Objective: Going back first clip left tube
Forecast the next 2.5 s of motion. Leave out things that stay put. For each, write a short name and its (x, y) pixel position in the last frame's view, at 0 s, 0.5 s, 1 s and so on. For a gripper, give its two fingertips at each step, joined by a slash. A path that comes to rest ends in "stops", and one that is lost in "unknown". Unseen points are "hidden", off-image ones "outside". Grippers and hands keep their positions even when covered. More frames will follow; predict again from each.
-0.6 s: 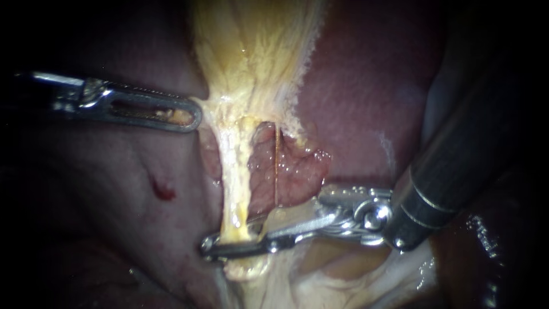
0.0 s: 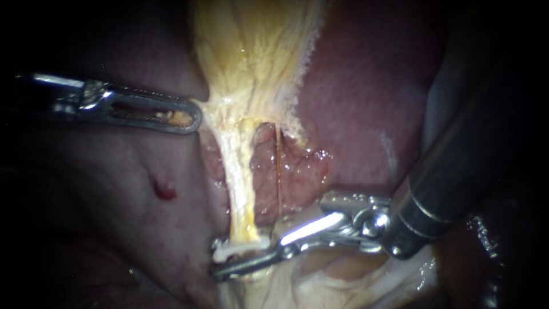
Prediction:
white surgical clip: (241, 249) (244, 215) (245, 220) (245, 221) (250, 222) (253, 223)
yellow gallbladder with duct: (253, 86) (253, 81) (253, 82) (253, 82) (258, 82) (264, 85)
left gripper: (202, 118)/(199, 114) (202, 118)/(199, 114) (201, 118)/(198, 114) (201, 119)/(198, 115) (216, 130)/(214, 125) (242, 137)/(239, 132)
right gripper: (214, 275)/(216, 245) (219, 251)/(218, 209) (250, 236)/(253, 189) (318, 202)/(312, 149) (325, 197)/(322, 142) (326, 199)/(322, 145)

